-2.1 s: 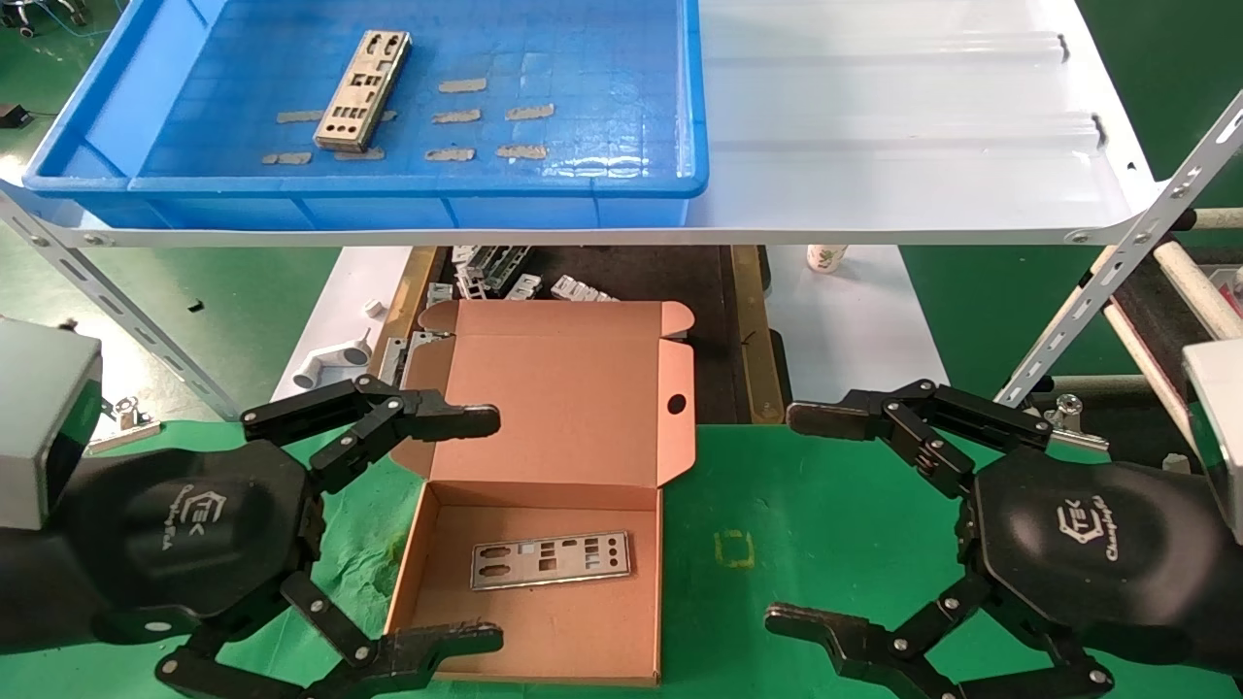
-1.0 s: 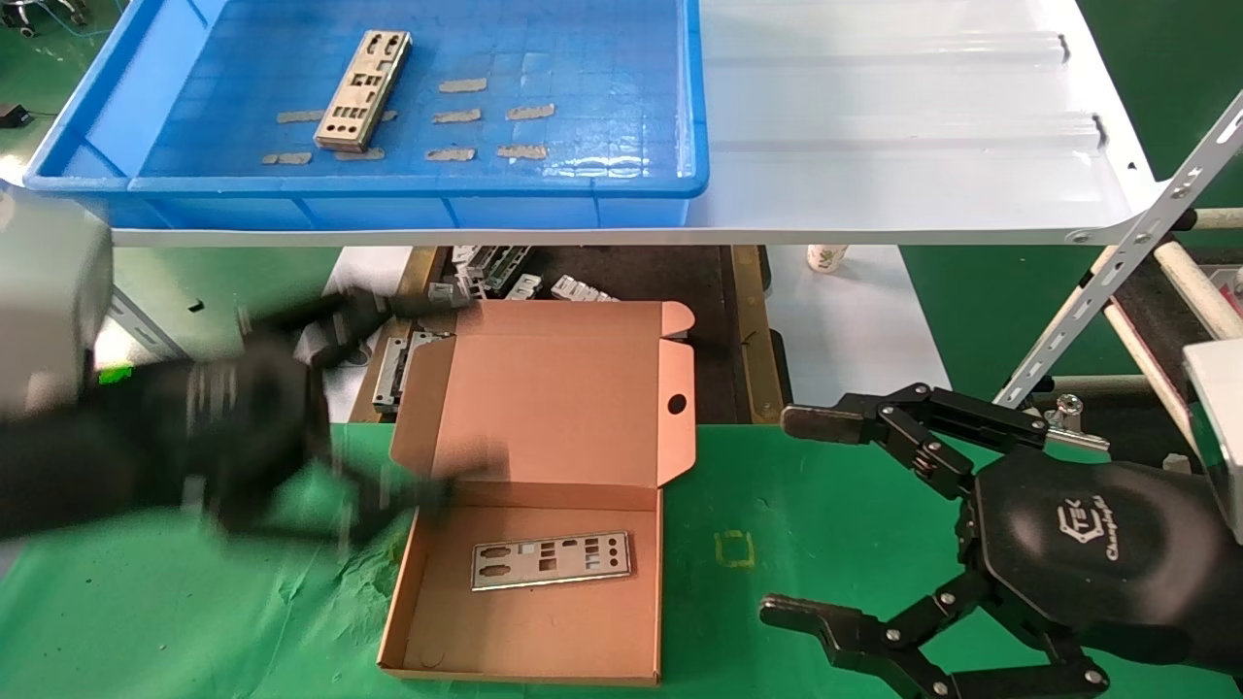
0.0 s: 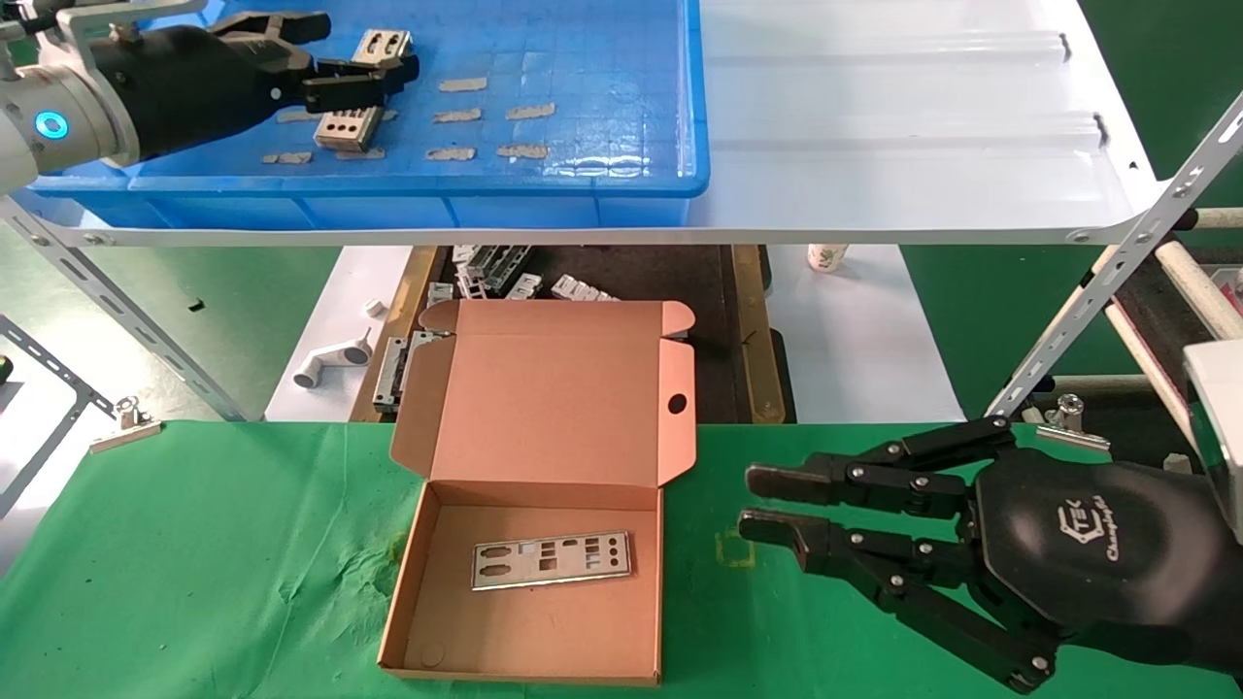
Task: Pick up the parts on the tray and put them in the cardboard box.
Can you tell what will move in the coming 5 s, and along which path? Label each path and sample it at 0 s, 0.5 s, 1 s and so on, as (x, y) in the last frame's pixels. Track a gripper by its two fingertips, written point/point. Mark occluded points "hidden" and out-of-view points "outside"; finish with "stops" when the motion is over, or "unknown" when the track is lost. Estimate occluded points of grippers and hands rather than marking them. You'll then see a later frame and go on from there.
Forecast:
left gripper: (330, 25)/(418, 66) (322, 46)/(409, 80) (320, 54)/(409, 83) (327, 61)/(409, 86) (342, 64)/(397, 82) (357, 68)/(385, 78) (351, 60)/(371, 63) (350, 52)/(367, 54) (334, 54)/(375, 68) (314, 63)/(385, 83) (325, 65)/(385, 83)

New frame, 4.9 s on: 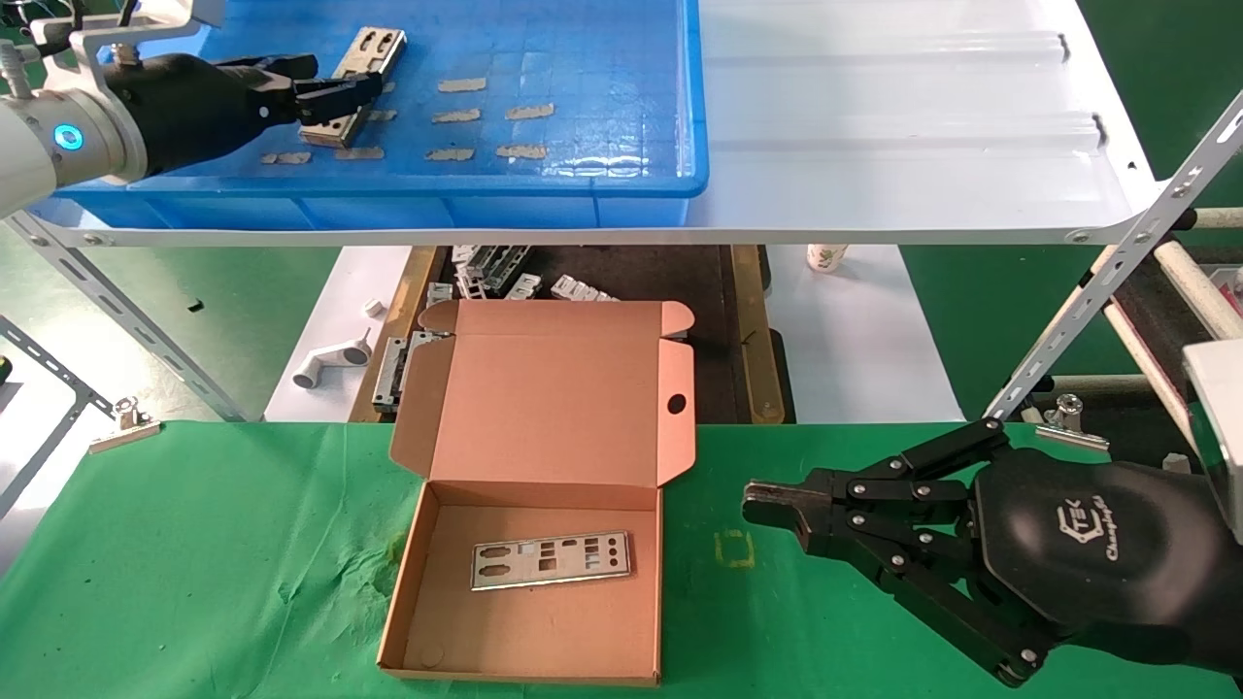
silver metal I/O shield plate: (354, 83) (363, 87) (355, 85) (355, 85) (355, 85) (355, 85) (355, 85) (355, 85) (355, 85) (361, 83) (390, 34)
left gripper: (318, 64)/(385, 83) (354, 70)/(386, 80) (352, 64)/(369, 68) (350, 56)/(365, 62) (326, 60)/(375, 76) (295, 60)/(377, 83) (307, 60)/(395, 86) (317, 70)/(398, 91) (336, 66)/(390, 82) (346, 62)/(385, 76) (386, 18)/(421, 23)

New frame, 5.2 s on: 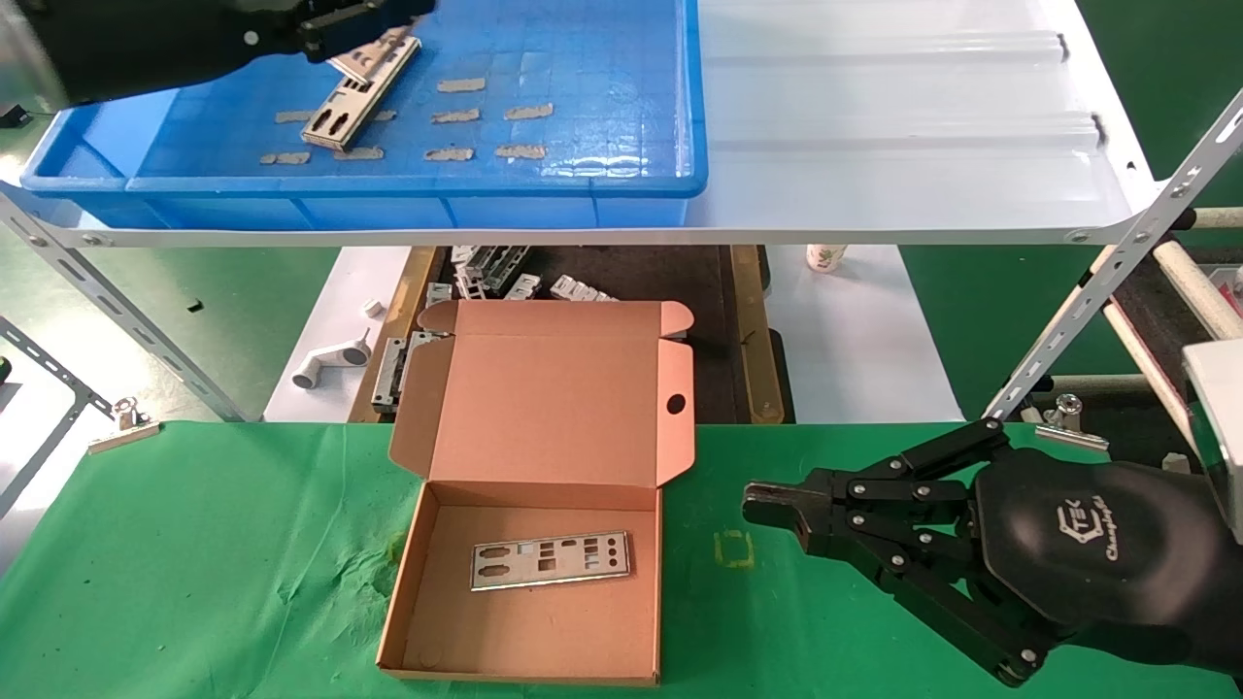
silver metal I/O shield plate: (402, 14) (501, 206) (539, 475) (537, 578) stops
left gripper: (402, 0)/(435, 2) (494, 165)/(509, 226) (550, 443)/(548, 509) (553, 549)/(552, 605) (551, 549)/(546, 612) (555, 532)/(548, 625) (559, 490)/(557, 619) (548, 456)/(555, 608) (526, 430)/(536, 608) (509, 419)/(517, 621) (497, 419)/(499, 643)
right gripper: (744, 493)/(742, 509) (745, 493)/(743, 509) (746, 493)/(744, 509) (745, 493)/(743, 509) (744, 493)/(742, 509) (744, 492)/(742, 510) (746, 480)/(740, 522) (757, 454)/(743, 554) (777, 428)/(756, 595) (786, 417)/(763, 614) (789, 415)/(765, 617)

